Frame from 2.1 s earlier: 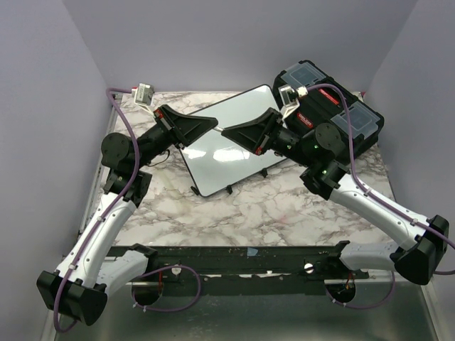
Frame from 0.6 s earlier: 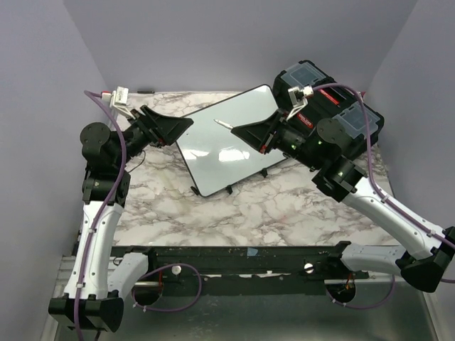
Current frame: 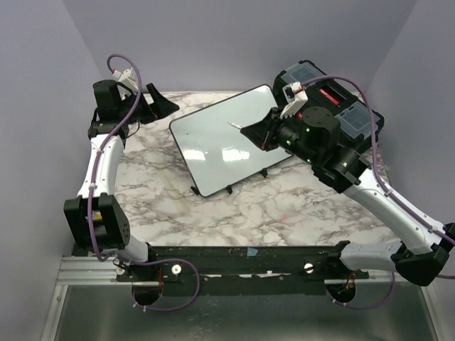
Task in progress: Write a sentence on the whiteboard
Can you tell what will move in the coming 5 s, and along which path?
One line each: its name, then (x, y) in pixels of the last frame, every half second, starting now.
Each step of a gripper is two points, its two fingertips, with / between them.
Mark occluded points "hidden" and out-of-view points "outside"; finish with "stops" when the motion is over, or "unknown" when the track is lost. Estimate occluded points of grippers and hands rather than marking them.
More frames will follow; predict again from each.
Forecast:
white marker pen: (242, 129) (228, 135) (215, 135) (209, 135) (206, 135) stops
robot's left gripper: (162, 110)/(177, 106) (164, 122)/(173, 117) (169, 128)/(176, 122) (172, 126)/(177, 122) (176, 124)/(177, 122) (179, 122)/(179, 122) (180, 123)/(181, 122) (181, 125)/(181, 125) (182, 129)/(183, 129) stops
robot's right gripper: (242, 130)/(244, 129) (226, 136)/(227, 136) (211, 134)/(212, 134) (206, 135)/(207, 135) (202, 133)/(203, 133) (202, 134)/(203, 133) (202, 136)/(204, 135) (203, 135)/(204, 135) (196, 131)/(197, 131) (199, 132)/(200, 132) (198, 136)/(199, 135)

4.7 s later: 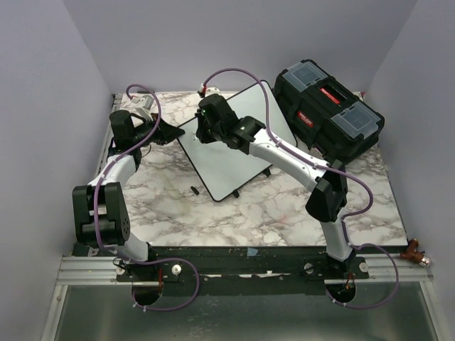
white marker pen: (202, 134) (204, 139) (204, 135) (204, 131) (204, 130) (205, 135) (207, 141) (208, 144) (212, 146) (218, 139) (225, 139)
robot's right gripper: (198, 134)/(199, 134) (200, 139)/(201, 139) (206, 149)/(208, 148) (205, 138)/(206, 138) (201, 131)/(203, 131) (202, 135)/(204, 135) (202, 143)/(204, 142) (203, 145)/(204, 144) (210, 145)/(211, 145) (215, 133)/(217, 133) (224, 143)/(226, 142)

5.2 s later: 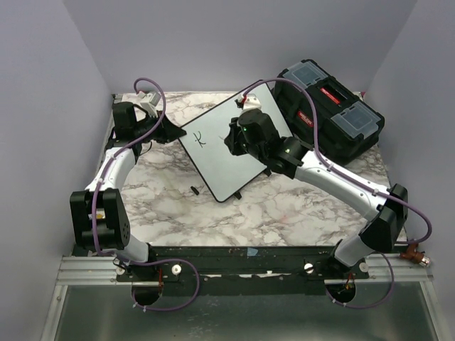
white marker pen: (229, 141) (230, 141) (223, 139) (215, 138) (213, 139) (216, 146) (214, 140) (211, 133) (212, 136) (213, 138) (218, 134)
robot's right gripper: (227, 140)/(228, 140) (228, 140)/(230, 140) (216, 139)/(217, 139) (211, 135)/(212, 134) (210, 139)/(212, 139) (214, 146)/(215, 146) (213, 143)/(215, 142) (206, 135)/(207, 134) (210, 138)/(212, 138) (213, 136)/(214, 135) (220, 129)/(222, 129)

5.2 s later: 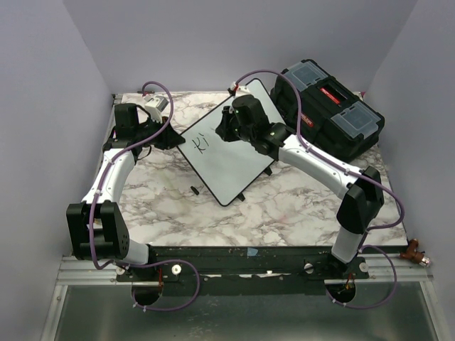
white marker pen: (220, 132) (217, 136) (217, 140) (220, 145) (219, 144) (217, 139) (217, 137) (219, 139) (222, 143) (227, 139) (233, 132)
robot's right gripper: (218, 130)/(219, 130) (214, 137)/(215, 136) (215, 140)/(216, 140) (217, 145)/(218, 144) (217, 144)/(218, 144) (214, 138)/(215, 138) (216, 135)/(217, 135) (217, 137)/(218, 137) (220, 142)/(221, 142) (223, 141)/(224, 141) (227, 134)/(229, 134)

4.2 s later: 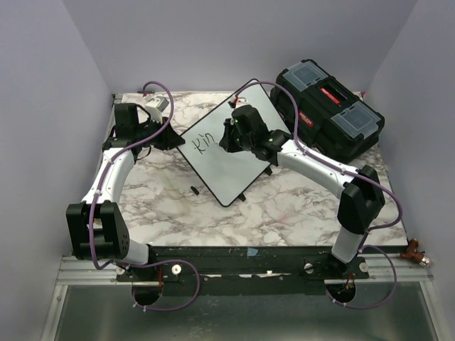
white marker pen: (223, 144) (229, 137) (234, 130) (233, 128) (227, 128) (224, 129) (224, 134) (225, 134) (224, 129) stops
robot's right gripper: (221, 144)/(222, 144) (224, 139)/(225, 138) (231, 132)/(233, 131) (229, 127)/(231, 127) (225, 126)/(226, 125) (221, 129)/(223, 128) (221, 136)/(223, 136) (223, 136)/(225, 136) (224, 131)/(225, 130) (220, 123)/(221, 123) (220, 126)/(222, 126)

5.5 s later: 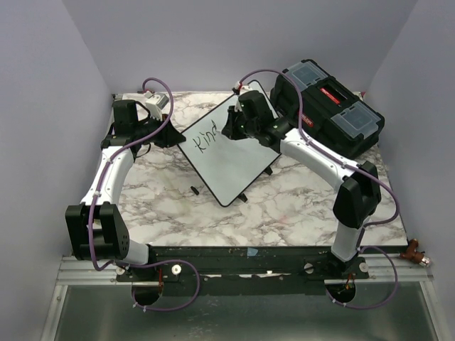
white marker pen: (226, 132) (228, 137) (237, 127) (233, 126) (230, 126) (228, 126) (228, 126) (228, 125) (228, 125) (230, 125) (233, 128)
robot's right gripper: (223, 133)/(224, 132) (226, 138)/(228, 138) (235, 128)/(237, 128) (231, 123)/(232, 123) (227, 127)/(229, 126) (226, 126)/(227, 126) (229, 132)/(230, 132) (230, 133)/(231, 133) (226, 126)/(227, 126) (227, 122)/(229, 122) (230, 127)/(232, 127)

